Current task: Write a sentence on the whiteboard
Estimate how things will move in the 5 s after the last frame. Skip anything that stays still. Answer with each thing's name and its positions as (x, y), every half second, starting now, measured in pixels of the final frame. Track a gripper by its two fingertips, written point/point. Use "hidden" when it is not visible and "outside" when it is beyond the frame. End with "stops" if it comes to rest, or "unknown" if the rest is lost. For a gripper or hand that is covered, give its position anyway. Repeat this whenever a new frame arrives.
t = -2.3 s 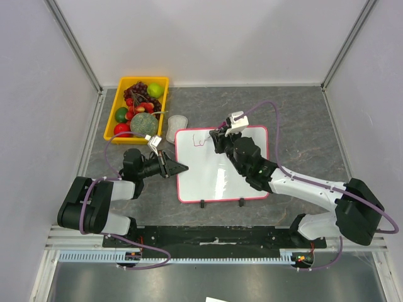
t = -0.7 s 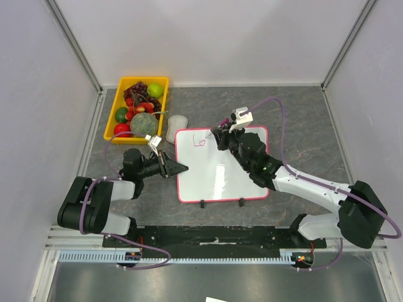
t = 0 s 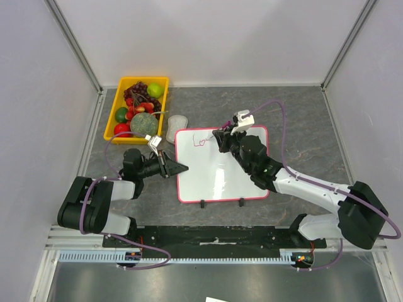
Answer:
magenta-capped marker: (219, 130) (222, 134) (223, 133) (222, 129) (224, 127) stops
robot's right gripper: (217, 130)/(217, 130) (219, 134)/(219, 134) (220, 132)/(220, 132) (220, 128)/(220, 128) (221, 127)/(221, 127) (224, 128)/(224, 128) stops

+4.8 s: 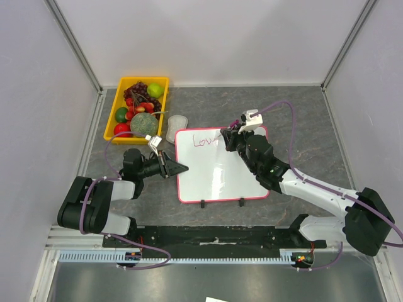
magenta-capped marker: (227, 129) (225, 130) (225, 133) (228, 134) (232, 133) (236, 134) (236, 133) (236, 129) stops
robot's right gripper: (225, 129)/(225, 129) (223, 130)/(223, 130) (223, 132)/(223, 132) (226, 134)/(226, 134) (231, 132)/(231, 132) (234, 134)/(234, 134) (235, 134)/(235, 134) (236, 131)/(236, 131) (233, 124)/(233, 124) (234, 124)/(234, 124) (234, 127)/(234, 127)

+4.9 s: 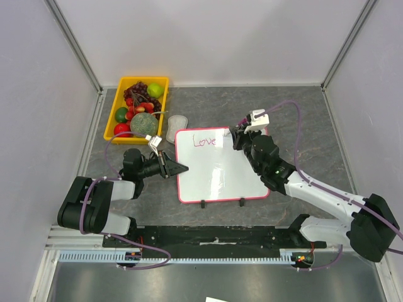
magenta-capped marker: (236, 127) (237, 132) (237, 133) (238, 132) (239, 130) (241, 132) (239, 134) (241, 133) (243, 131) stops
robot's right gripper: (234, 127)/(234, 127) (235, 132)/(235, 132) (235, 133)/(235, 133) (235, 132)/(235, 132) (237, 129)/(237, 129) (239, 131)/(239, 131) (237, 133)/(237, 133) (237, 133)/(237, 133) (242, 131)/(242, 131) stops

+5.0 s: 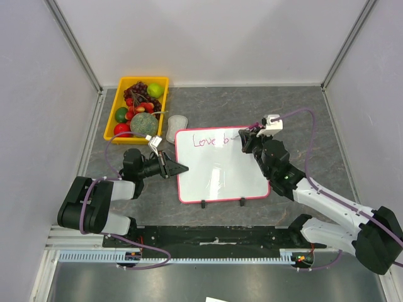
magenta-capped marker: (246, 131) (247, 132) (246, 129) (244, 127) (247, 126) (249, 129) (250, 133) (250, 132) (250, 130) (252, 132) (254, 134)
robot's right gripper: (243, 130)/(243, 130) (244, 134)/(244, 134) (244, 127)/(244, 127) (242, 127)/(242, 127) (245, 124)/(245, 124) (247, 128)/(247, 128) (248, 132)/(248, 132) (248, 134)/(248, 134) (248, 130)/(248, 130) (250, 129)/(250, 129) (251, 134)/(251, 134)

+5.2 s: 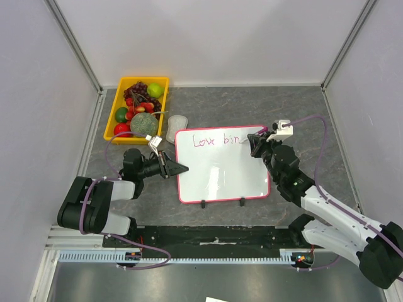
magenta-capped marker: (254, 135) (255, 133) (255, 131) (254, 130) (256, 132) (258, 132) (258, 126) (259, 125) (259, 129) (260, 133) (261, 133)
robot's right gripper: (252, 134)/(252, 134) (254, 129)/(254, 129) (255, 129)/(255, 129) (252, 130)/(252, 130) (254, 133)/(254, 133) (256, 131)/(256, 131) (255, 123)/(255, 123) (257, 124)/(257, 124) (256, 128)/(256, 128) (257, 132)/(257, 132) (258, 132)/(258, 132)

